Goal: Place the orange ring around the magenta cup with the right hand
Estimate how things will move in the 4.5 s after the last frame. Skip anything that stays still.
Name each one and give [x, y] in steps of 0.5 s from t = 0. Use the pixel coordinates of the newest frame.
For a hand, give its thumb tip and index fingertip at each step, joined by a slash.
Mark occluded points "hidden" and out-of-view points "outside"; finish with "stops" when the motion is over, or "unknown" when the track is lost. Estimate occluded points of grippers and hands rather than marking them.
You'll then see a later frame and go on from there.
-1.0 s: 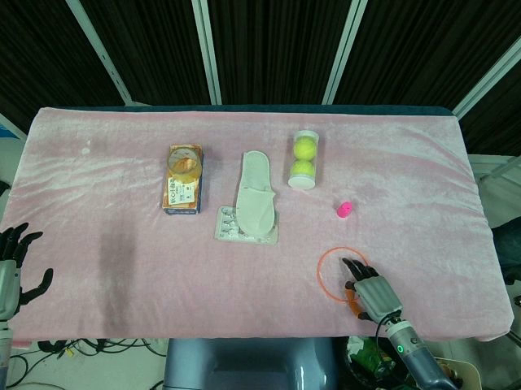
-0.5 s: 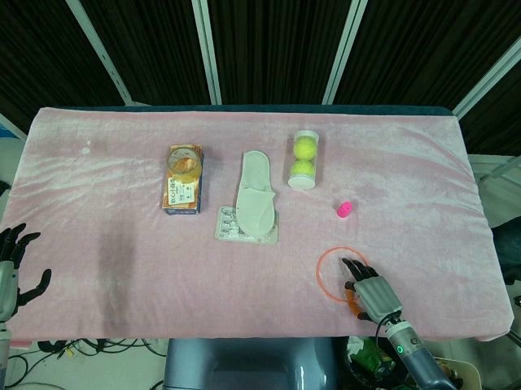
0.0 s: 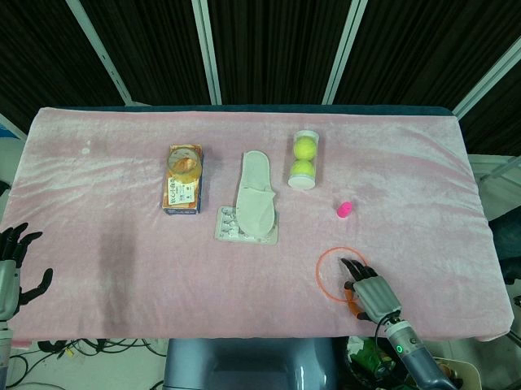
orange ring: [342, 274] [340, 274] [342, 271] [354, 254] [371, 220] [359, 208] [350, 211] [347, 214] stops
right robot hand: [350, 301]/[351, 299] [348, 301]/[349, 299] [351, 297]/[352, 295] [363, 283]/[364, 280] [378, 249]/[379, 245] [365, 232]/[366, 229] [357, 235]/[355, 226] [356, 243]/[348, 218] [379, 258]/[374, 219] [417, 288]/[422, 241]

